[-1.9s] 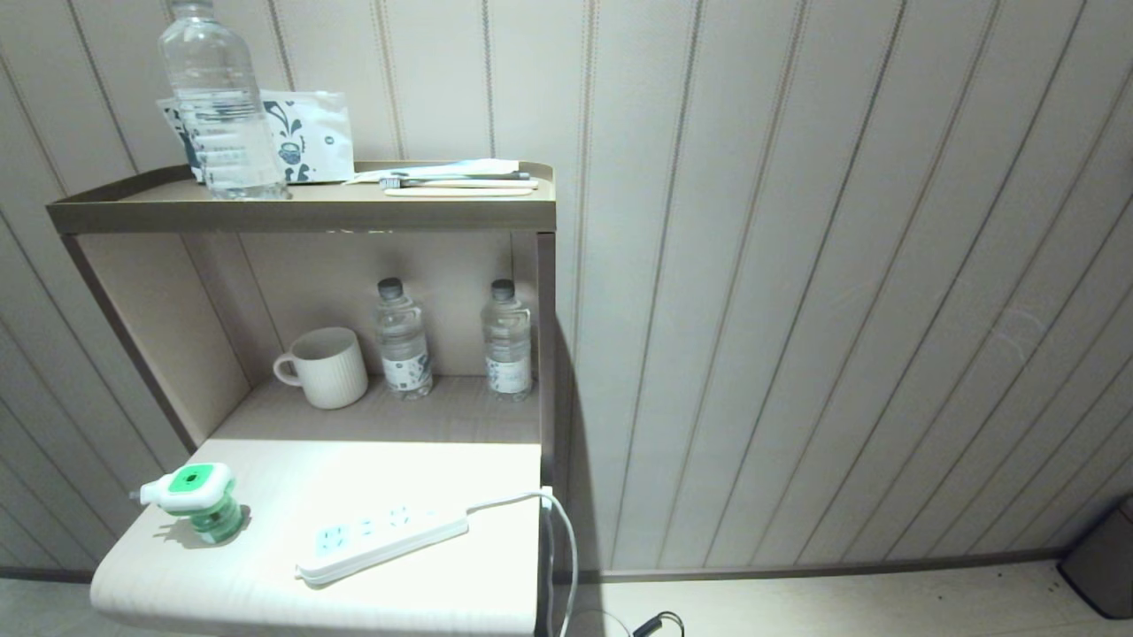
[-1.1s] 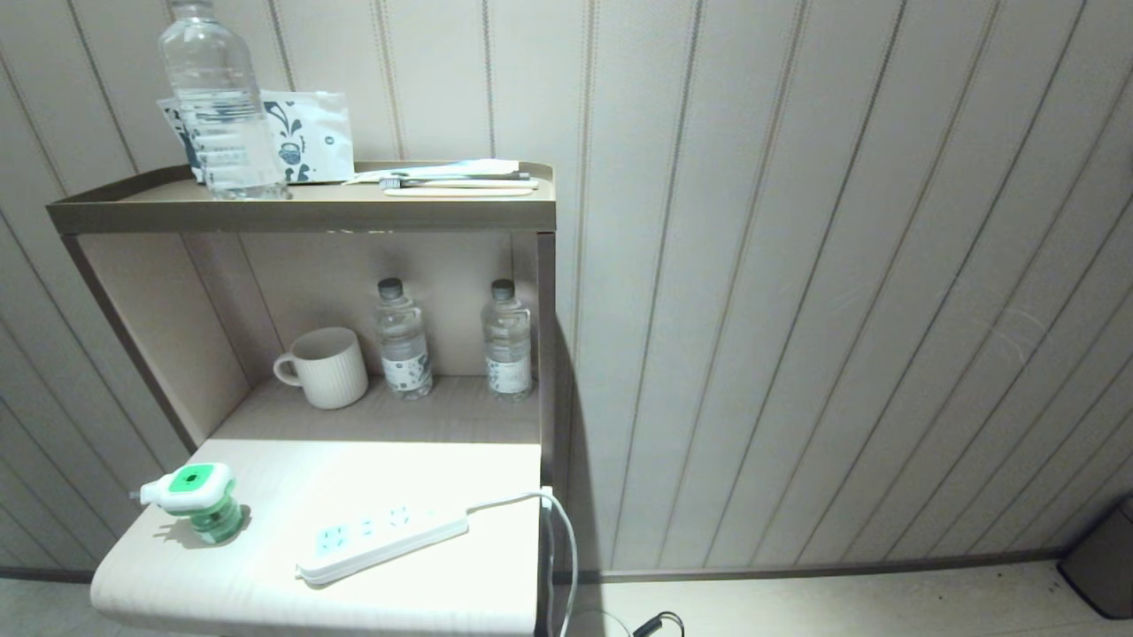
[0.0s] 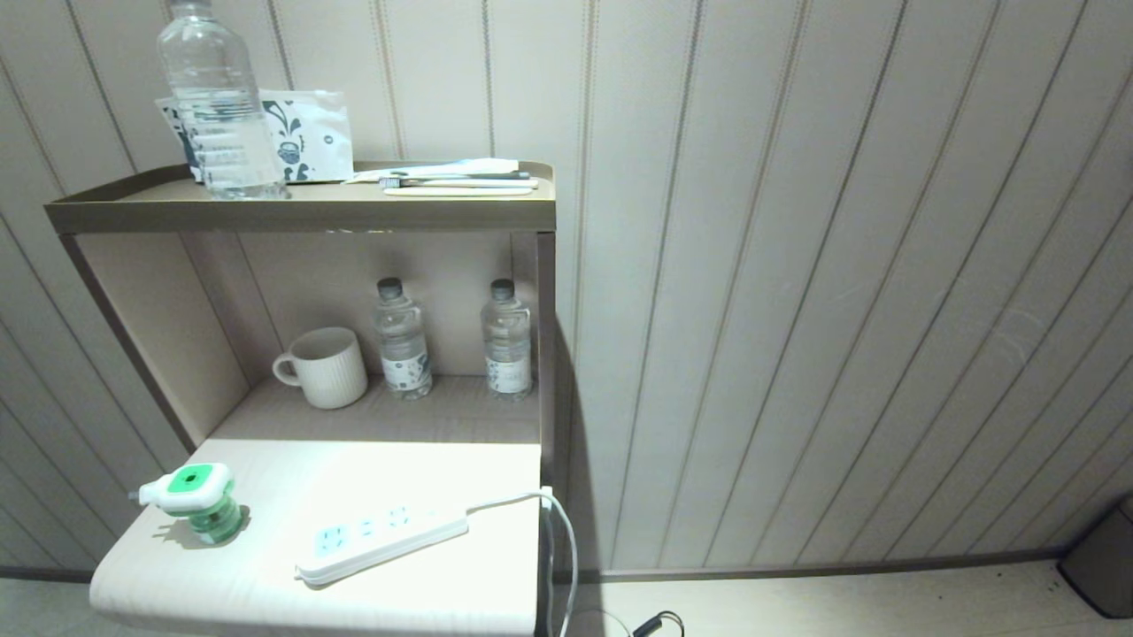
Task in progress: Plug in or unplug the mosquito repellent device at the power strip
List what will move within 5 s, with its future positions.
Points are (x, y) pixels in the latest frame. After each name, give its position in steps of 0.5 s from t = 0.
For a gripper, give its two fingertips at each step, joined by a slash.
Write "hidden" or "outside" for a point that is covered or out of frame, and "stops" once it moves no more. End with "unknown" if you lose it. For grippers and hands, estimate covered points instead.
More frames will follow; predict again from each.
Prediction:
green and white mosquito repellent device: (198, 501) (198, 501) (198, 501) (198, 501) (198, 501) (198, 501) (198, 501) (198, 501) (204, 495) (215, 484) (226, 475)
robot's left gripper: outside (94, 489)/(112, 476) (168, 481)/(234, 412) (155, 534)/(240, 448) (149, 555)/(239, 459) (139, 556)/(229, 458) (143, 539)/(231, 444) (152, 532)/(237, 439) (163, 507)/(242, 420) (174, 485)/(248, 402) (183, 470)/(255, 392)

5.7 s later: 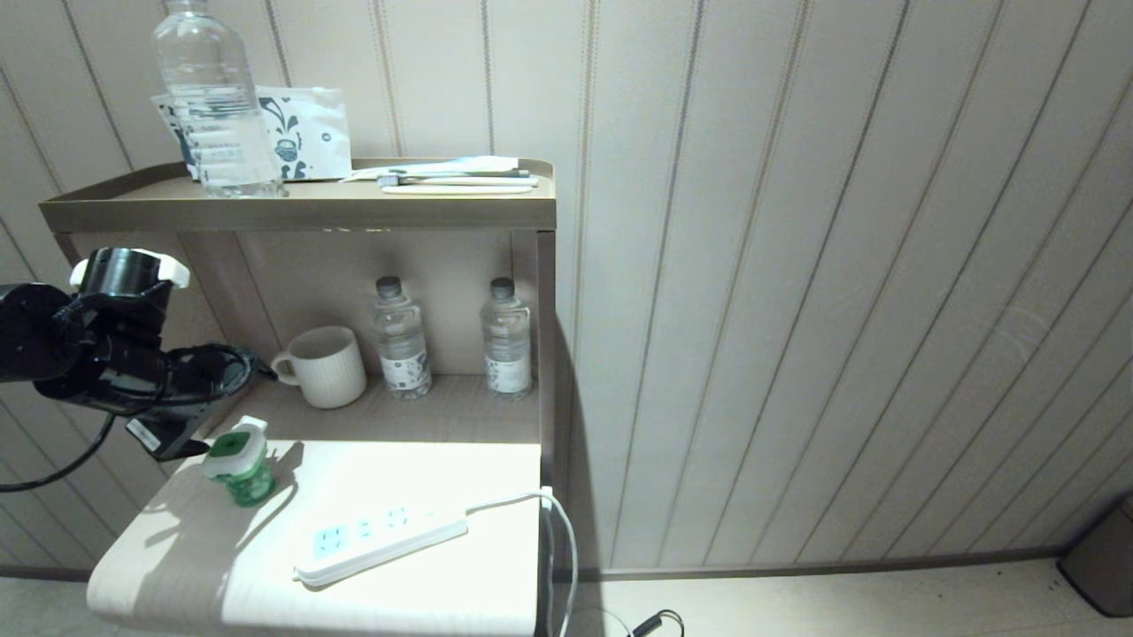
green and white mosquito repellent device: (241, 462) (241, 462) (241, 462) (241, 462) (241, 462) (241, 462) (241, 462) (242, 458) (247, 449) (251, 440) (263, 430)
robot's left gripper: (209, 446)/(277, 375) (217, 429)/(282, 362) (196, 406)/(275, 354) (156, 408)/(255, 386) (159, 410)/(260, 397) (183, 428)/(277, 414) (183, 439)/(277, 423) (190, 448)/(282, 433) (197, 451)/(287, 435) (201, 445)/(289, 427) (201, 443)/(289, 426)

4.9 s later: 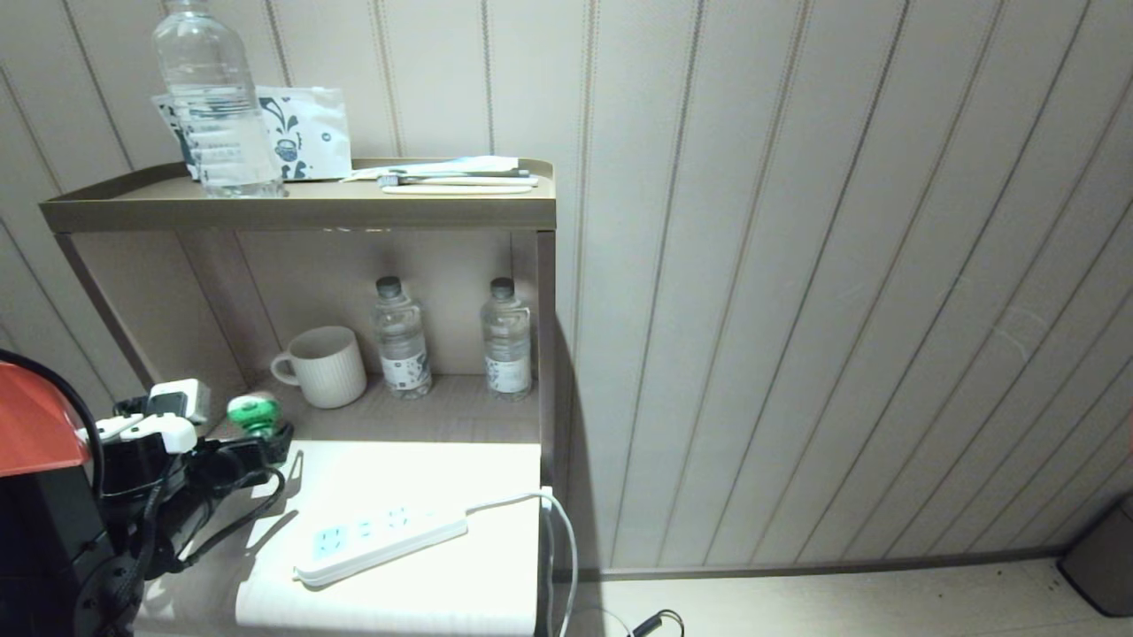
green and white mosquito repellent device: (255, 432) (312, 421) (315, 423) (315, 423) (315, 423) (315, 423) (315, 423) (315, 423) (316, 422) (316, 425) (308, 439)
robot's left gripper: (202, 444)/(290, 426) (192, 417)/(282, 399) (185, 406)/(277, 389) (212, 409)/(302, 400) (248, 399)/(333, 394) (276, 432)/(354, 420) (283, 429)/(358, 417) (282, 435)/(357, 423) (297, 428)/(345, 421) (307, 430)/(338, 426) (294, 430)/(325, 428)

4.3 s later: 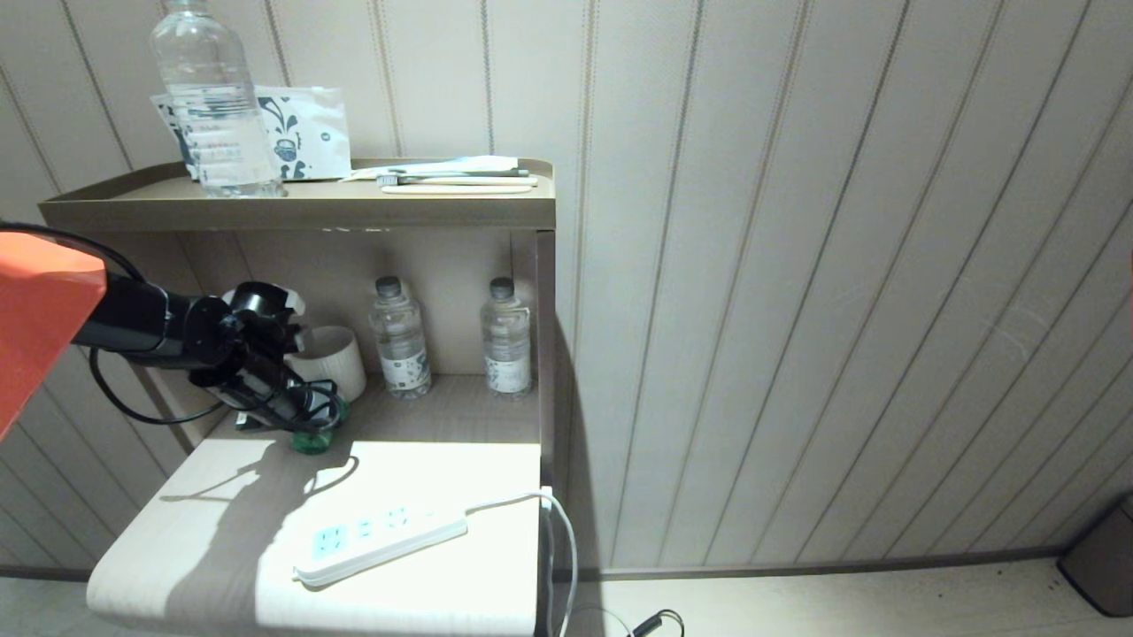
green and white mosquito repellent device: (319, 421) (311, 433) (301, 451) stops
robot's left gripper: (307, 427)/(338, 423) (297, 437)/(329, 434) (294, 398)/(296, 398) (285, 399)/(287, 399) (244, 423)/(267, 429) (246, 431)/(296, 447) (265, 438)/(322, 459) (274, 435)/(333, 457) (281, 433)/(340, 455) stops

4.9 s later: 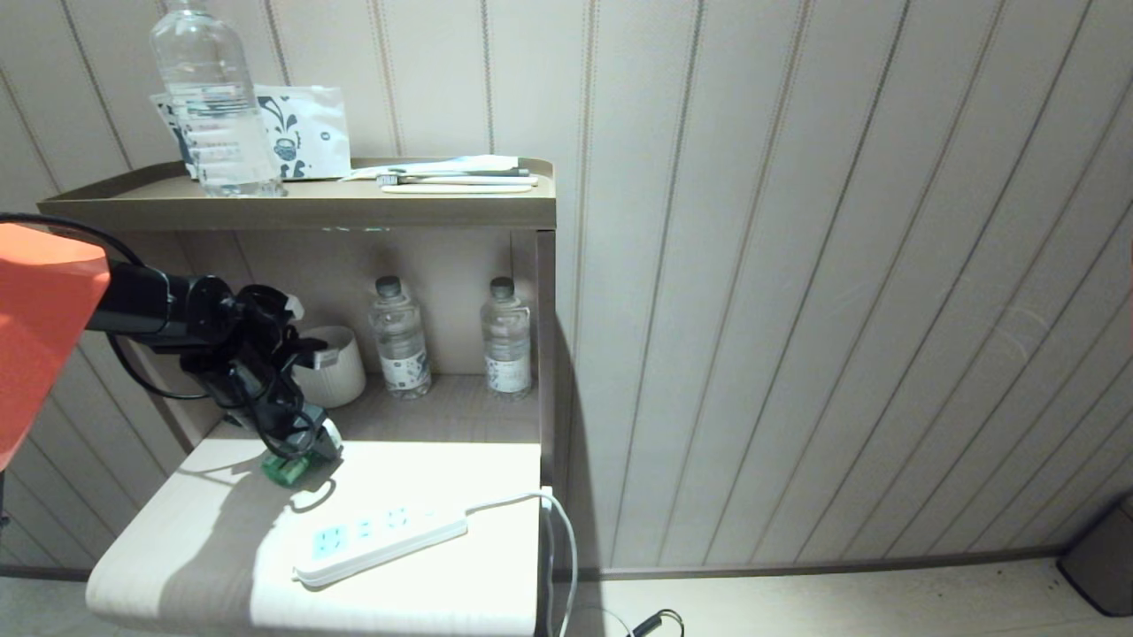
green and white mosquito repellent device: (304, 449) (303, 435) (293, 421) (268, 409) (243, 396) (233, 398) (231, 408) (226, 411) (217, 405) (208, 398) (193, 384)
robot's left gripper: (286, 437)/(331, 454) (283, 420)/(329, 436) (280, 416)/(330, 426) (258, 398)/(312, 403) (226, 382)/(288, 388) (209, 405)/(274, 404) (206, 406)/(271, 402) (204, 404)/(269, 400) (200, 406)/(266, 403) (190, 394)/(258, 391) (163, 371)/(237, 366)

